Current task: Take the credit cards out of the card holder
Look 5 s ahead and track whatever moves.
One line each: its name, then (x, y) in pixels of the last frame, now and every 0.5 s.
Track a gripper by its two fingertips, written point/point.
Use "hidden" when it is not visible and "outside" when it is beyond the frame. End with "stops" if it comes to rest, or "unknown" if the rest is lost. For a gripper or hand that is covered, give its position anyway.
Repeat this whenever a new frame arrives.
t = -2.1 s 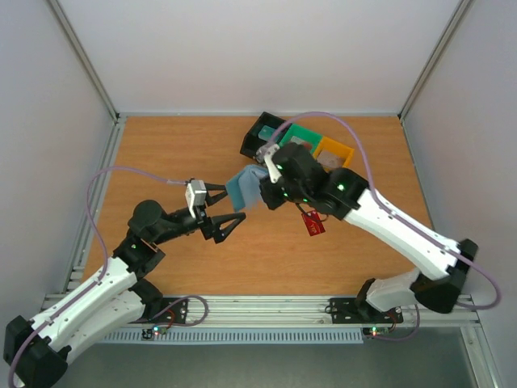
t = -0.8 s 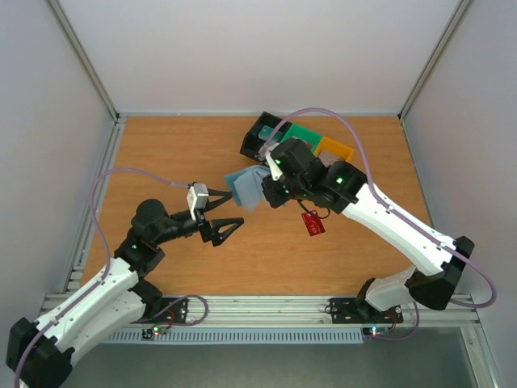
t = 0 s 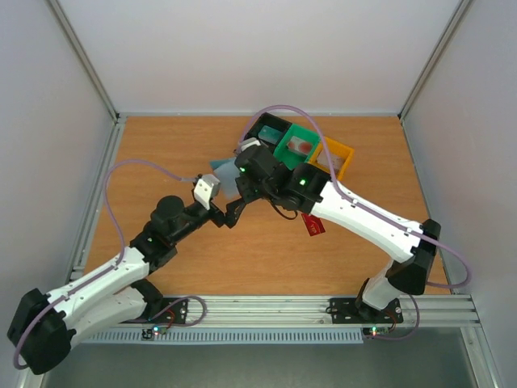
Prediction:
blue card holder: (230, 175) (225, 175) (230, 181) (236, 196) (243, 200) (252, 189) (261, 179) (255, 182) (238, 194) (235, 200) (234, 202)
white floral card with black stripe: hidden hidden (246, 187) (251, 199) (259, 202) (267, 191) (276, 179) (267, 182) (246, 196) (242, 205) (241, 206)
robot's left gripper: (225, 176)/(248, 196) (224, 171)/(249, 194) (200, 170)/(228, 187) (223, 184)/(236, 207) (237, 214)/(237, 214) (236, 211)/(236, 212) (226, 189)/(235, 204) (230, 194)/(236, 208) (239, 201)/(243, 211) (235, 200)/(239, 210) (236, 202)/(238, 211)
robot's right gripper: (245, 178)/(248, 174) (240, 176)/(243, 173) (236, 186)/(238, 182) (252, 205)/(253, 200) (253, 215)/(253, 209) (269, 214)/(269, 212) (268, 205)/(268, 204) (288, 186)/(289, 185) (255, 206)/(256, 205) (256, 216)/(256, 214) (253, 219)/(253, 218)

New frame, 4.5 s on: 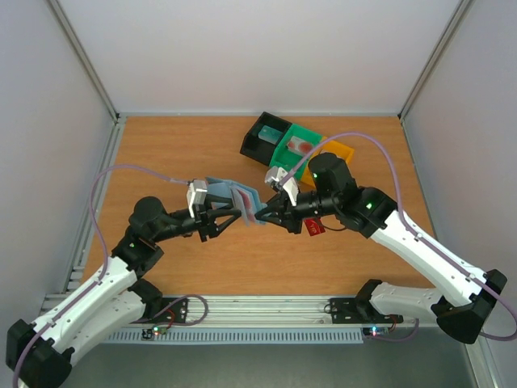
blue card holder: (235, 200) (233, 202) (234, 203) (236, 203) (235, 202) (235, 202) (235, 202) (235, 201) (242, 198) (255, 192) (266, 188)
white floral card with black stripe: (242, 205) (240, 206) (241, 207) (242, 209) (240, 207) (240, 208) (241, 208) (241, 208) (240, 211) (237, 218) (234, 228)
robot's left gripper: (235, 200)/(239, 211) (236, 202)/(238, 211) (234, 206)/(234, 206) (234, 211)/(234, 211) (232, 210)/(232, 210) (232, 209)/(232, 210) (232, 212)/(232, 212) (232, 212)/(232, 212) (231, 212)/(231, 212) (228, 209)/(228, 209) (218, 236)/(218, 236)
robot's right gripper: (256, 217)/(256, 216) (253, 219)/(253, 217) (258, 207)/(259, 206) (253, 217)/(254, 199) (265, 237)/(262, 204) (253, 215)/(252, 212) (255, 217)/(254, 214) (260, 213)/(259, 211) (262, 213)/(262, 212) (274, 206)/(274, 205) (286, 201)/(286, 200)

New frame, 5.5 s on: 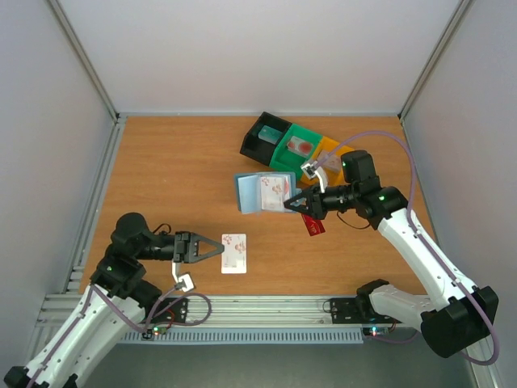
blue card holder: (266, 192) (257, 211) (259, 237) (261, 245) stops
white floral card with black stripe: (233, 253) (234, 245) (234, 243) (235, 230) (232, 202) (234, 197) (242, 181) (281, 145) (330, 163) hidden hidden
white floral card: (272, 193) (264, 212) (267, 235) (270, 242) stops
robot's left gripper: (224, 248)/(224, 248) (224, 239)/(224, 239) (224, 239)/(224, 239) (226, 232)/(226, 232) (225, 203)/(225, 203) (224, 202)/(224, 202) (224, 199)/(225, 202) (186, 187)/(212, 198) (155, 193)/(184, 193) (145, 191)/(176, 192) (138, 191)/(170, 190)
robot's right gripper: (285, 204)/(286, 204) (277, 218)/(277, 217) (271, 247)/(272, 246) (286, 212)/(296, 193) (273, 210)/(273, 167) (249, 210)/(245, 187) (245, 198)/(245, 198) (287, 138)/(287, 138) (327, 139)/(327, 139) (330, 146)/(330, 146) (333, 154)/(333, 154)

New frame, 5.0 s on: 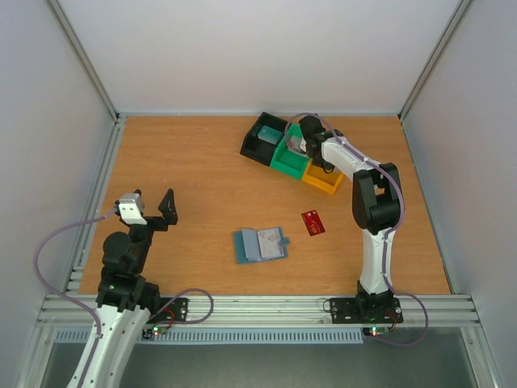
blue card holder: (261, 245) (261, 245) (261, 245) (261, 245) (261, 245) (261, 245) (261, 245) (257, 243) (259, 222) (250, 222) (245, 221)
white floral card: (270, 242) (270, 242) (270, 242) (270, 242) (270, 242) (270, 242) (269, 243) (264, 242) (269, 222) (260, 224) (255, 223)
robot's left gripper: (138, 190)/(170, 190) (138, 190)/(170, 190) (139, 190)/(170, 191) (142, 190)/(173, 191) (153, 190)/(181, 194) (216, 211)/(234, 217) (228, 244)/(247, 240) (244, 249)/(251, 248) (249, 228)/(249, 228) (234, 230)/(234, 231) (231, 229)/(231, 230)
robot's right gripper: (333, 154)/(333, 154) (331, 152)/(331, 152) (330, 158)/(329, 152) (335, 164)/(335, 149) (318, 147)/(328, 134) (278, 231)/(287, 223) (280, 245)/(290, 238) (272, 245)/(281, 239) (276, 225)/(289, 210) (275, 230)/(279, 207) (266, 245)/(265, 221)

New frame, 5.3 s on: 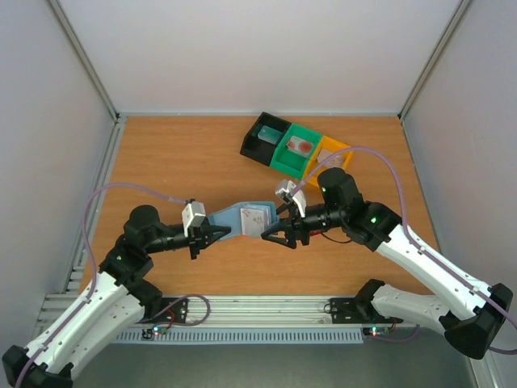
blue card holder: (242, 220) (247, 215) (251, 209) (255, 203) (246, 206) (238, 217) (237, 224) (237, 226) (237, 226) (241, 226) (249, 224)
white floral card: (253, 221) (257, 216) (261, 211) (265, 204) (256, 208) (246, 221) (243, 228) stops
robot's left gripper: (229, 226)/(230, 227) (229, 226)/(229, 226) (228, 222)/(229, 225) (214, 202)/(223, 213) (232, 213)/(235, 221) (232, 217)/(235, 227) (235, 230)/(235, 230) stops
robot's right gripper: (264, 240)/(265, 218) (264, 223)/(264, 221) (261, 223)/(261, 221) (279, 202)/(280, 201) (259, 215)/(260, 213) (254, 228)/(254, 226) (253, 233)/(253, 231) (259, 233)/(259, 232) (259, 233)/(259, 232) (268, 228)/(268, 227) (272, 229)/(272, 228)

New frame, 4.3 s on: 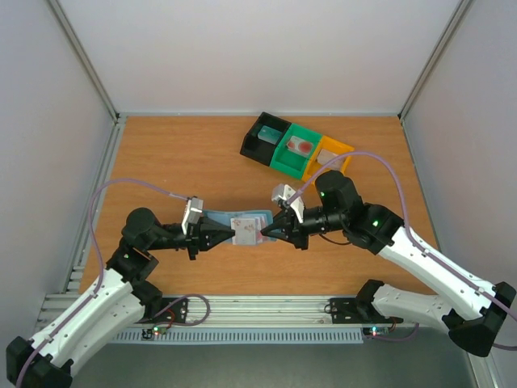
blue card holder: (238, 226) (248, 225) (241, 222) (245, 224) (250, 226) (261, 236) (253, 249) stops
white floral card: (244, 231) (243, 229) (245, 227) (245, 227) (245, 229) (236, 216) (236, 215) (235, 208) (235, 188) (234, 174) (235, 176)
robot's left gripper: (234, 231)/(234, 231) (233, 230)/(233, 230) (235, 228)/(235, 228) (235, 227)/(235, 227) (236, 230)/(236, 230) (227, 217)/(227, 217) (227, 217)/(227, 217) (225, 212)/(225, 212) (221, 187)/(221, 187) (224, 175)/(224, 175) (226, 179)/(226, 179)
robot's right gripper: (263, 231)/(263, 229) (274, 229)/(275, 227) (261, 231)/(261, 223) (258, 228)/(257, 226) (269, 230)/(269, 228) (272, 236)/(272, 235) (264, 247)/(270, 245) (268, 217)/(273, 196) (249, 183)/(249, 167) (241, 170)/(240, 165) (235, 176)/(234, 175)

